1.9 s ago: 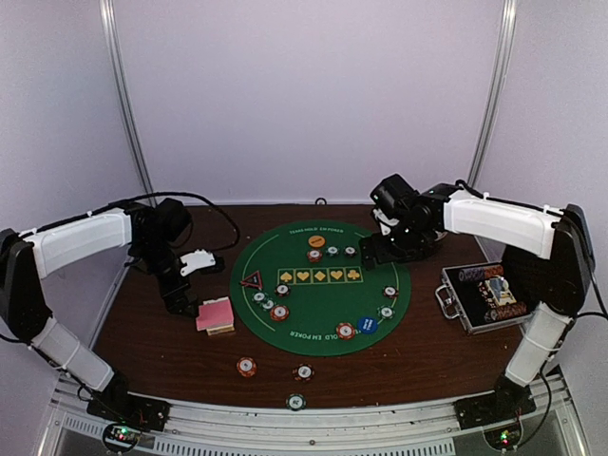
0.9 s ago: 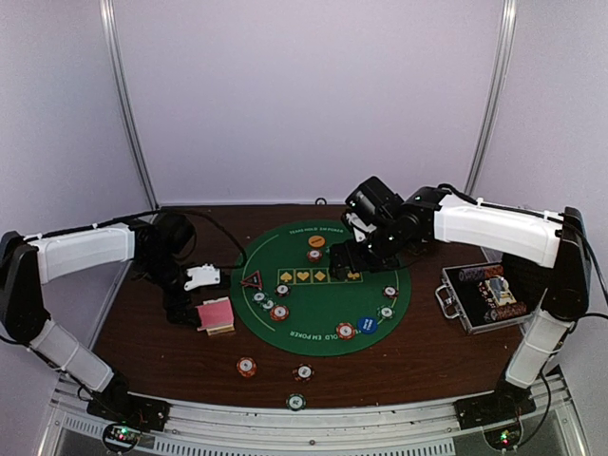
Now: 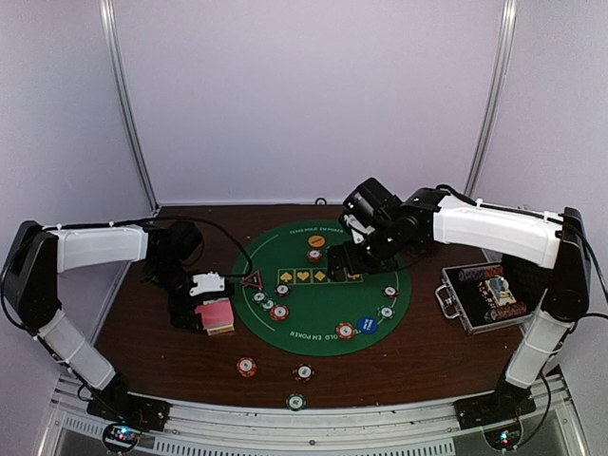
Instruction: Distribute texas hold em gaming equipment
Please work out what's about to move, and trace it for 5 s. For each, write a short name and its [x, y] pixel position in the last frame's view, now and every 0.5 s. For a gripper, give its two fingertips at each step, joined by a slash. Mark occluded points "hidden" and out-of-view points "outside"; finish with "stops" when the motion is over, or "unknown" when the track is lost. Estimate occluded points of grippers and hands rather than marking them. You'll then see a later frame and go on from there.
deck of red-backed playing cards: [215, 314] [215, 314] [215, 314] [215, 314] [215, 314] [216, 314] [216, 314] [216, 314] [215, 308] [216, 296] [217, 284]
red-backed playing card: [215, 313] [215, 313] [215, 313] [215, 313] [215, 313] [216, 313] [216, 313] [216, 313] [215, 307] [216, 295] [217, 282]
robot's left gripper: [201, 300]/[201, 331] [202, 301]/[202, 332] [201, 305]/[202, 335] [201, 307]/[202, 337] [201, 310]/[202, 335] [202, 312]/[203, 333] [202, 311]/[203, 331] [202, 312]/[203, 333] [201, 307]/[201, 327] [203, 280]/[204, 302] [205, 277]/[206, 299]
robot's right gripper: [328, 276]/[365, 270] [329, 277]/[366, 270] [329, 277]/[366, 271] [330, 278]/[367, 272] [332, 278]/[366, 272] [333, 278]/[364, 272] [333, 279]/[362, 274] [329, 278]/[357, 274] [320, 274]/[347, 273] [282, 265]/[307, 277] [246, 266]/[262, 285]

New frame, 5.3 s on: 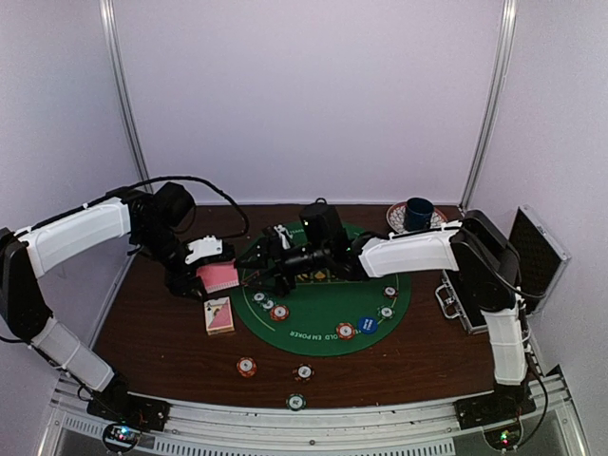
red-backed playing card: [218, 276] [218, 276] [219, 276] [219, 277] [220, 273] [221, 273] [224, 277] [225, 278] [227, 279] [228, 280] [240, 270]
robot's left gripper: [206, 278]/[206, 299] [206, 277]/[207, 298] [207, 278]/[208, 299] [215, 268]/[216, 299] [222, 273]/[221, 296] [221, 274]/[220, 295] [222, 276]/[221, 297] [221, 277]/[219, 299] [219, 279]/[218, 301] stops
robot's right gripper: [236, 265]/[249, 285] [227, 265]/[237, 282] [220, 274]/[223, 279] [220, 278]/[223, 283] [216, 273]/[218, 278] [216, 273]/[219, 282] [216, 275]/[225, 290] [225, 275]/[235, 288] [230, 277]/[239, 289] [236, 275]/[239, 280] [248, 270]/[248, 270]

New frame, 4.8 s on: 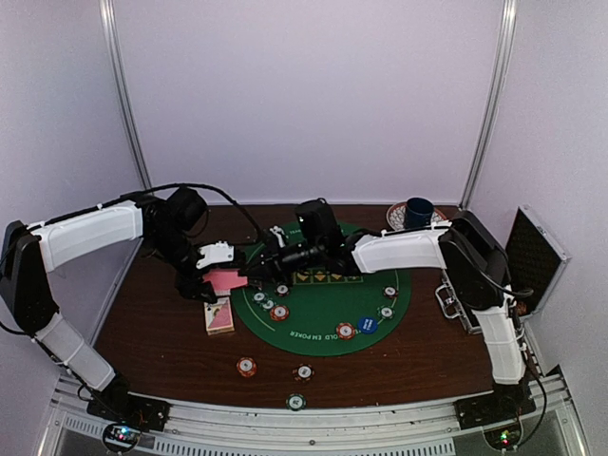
deck of red-backed playing cards: [216, 282] [211, 281] [209, 282] [209, 283] [208, 282] [209, 276] [212, 266] stops
red-backed playing card: [229, 279] [261, 253] [261, 249] [259, 265] stops
red-backed playing card: hidden [211, 279] [209, 280] [209, 281] [208, 280] [209, 274] [212, 264] stops
red and white poker chip: hidden hidden [314, 255] hidden [333, 252] [333, 252] hidden hidden hidden hidden hidden
robot's left gripper: [216, 279]/[215, 302] [209, 277]/[209, 300] [206, 278]/[206, 301] [206, 280]/[206, 302] [206, 280]/[206, 302] [207, 272]/[208, 294] [209, 265]/[211, 287] [210, 264]/[212, 286] [212, 264]/[214, 285] [211, 266]/[213, 287] [212, 263]/[214, 291]
robot's right gripper: [241, 274]/[241, 274] [272, 251]/[273, 252] [269, 247]/[269, 247] [266, 260]/[271, 265] [260, 248]/[274, 260] [254, 239]/[270, 254] [230, 262]/[244, 280] [224, 258]/[234, 277] [208, 255]/[216, 274] [204, 265]/[205, 269] [206, 268]/[207, 273]

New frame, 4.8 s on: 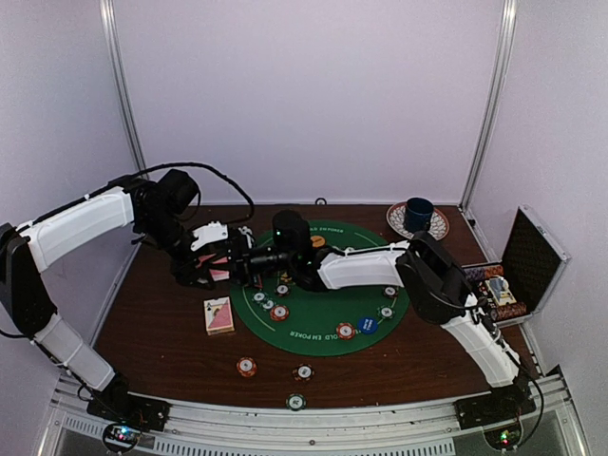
red-backed playing card: [213, 265] [214, 267] [214, 270] [215, 273] [223, 272] [223, 272] [247, 254] [299, 237] [325, 233] [325, 239] [326, 240]
robot's right gripper: [205, 266]/[206, 271] [206, 268]/[207, 273] [208, 268]/[214, 282] [214, 268]/[221, 280] [225, 266]/[232, 277] [229, 266]/[231, 269] [258, 250]/[258, 250] [333, 214]/[333, 214] [332, 233]/[332, 233] [331, 228]/[346, 238] [333, 210]/[353, 222]

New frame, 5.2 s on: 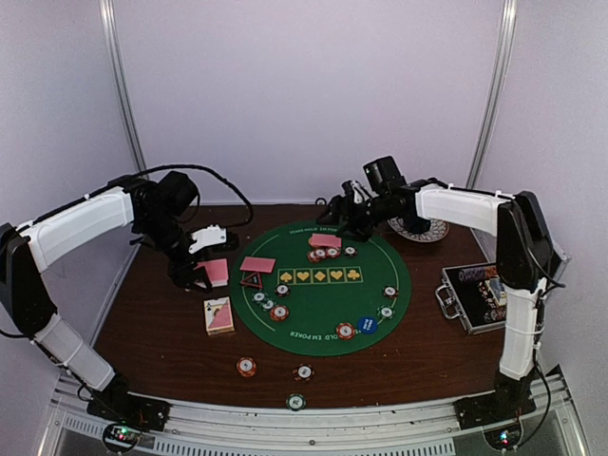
red-backed playing card: [212, 272] [215, 263] [215, 263] [215, 263] [218, 263] [223, 263] [227, 263] [255, 260] [312, 277] [342, 297] [346, 308]
robot's right gripper: [316, 223]/[335, 236] [260, 257]/[275, 274] [237, 254]/[249, 272] [215, 256]/[227, 275] [213, 264]/[222, 278] [225, 260]/[233, 272] [235, 262]/[238, 267] [255, 259]/[255, 260] [326, 276]/[326, 277] [350, 297]/[353, 299] [353, 280]/[375, 285]

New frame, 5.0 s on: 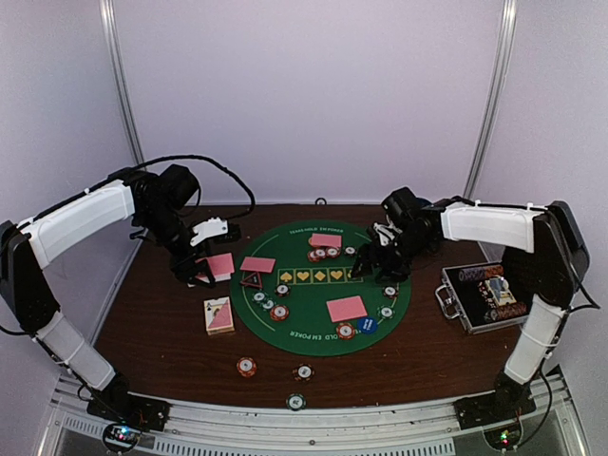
red-backed playing card: [218, 265] [218, 262] [218, 262] [218, 262] [221, 263] [227, 263] [233, 261] [249, 253] [266, 237] [259, 255] [260, 260]
robot's right gripper: [351, 277]/[375, 282] [281, 261]/[303, 275] [232, 254]/[247, 274] [215, 256]/[227, 276] [216, 264]/[226, 280] [228, 261]/[237, 274] [237, 261]/[240, 266] [252, 252]/[252, 252] [269, 236]/[269, 236] [263, 254]/[263, 254] [263, 258]/[267, 261]

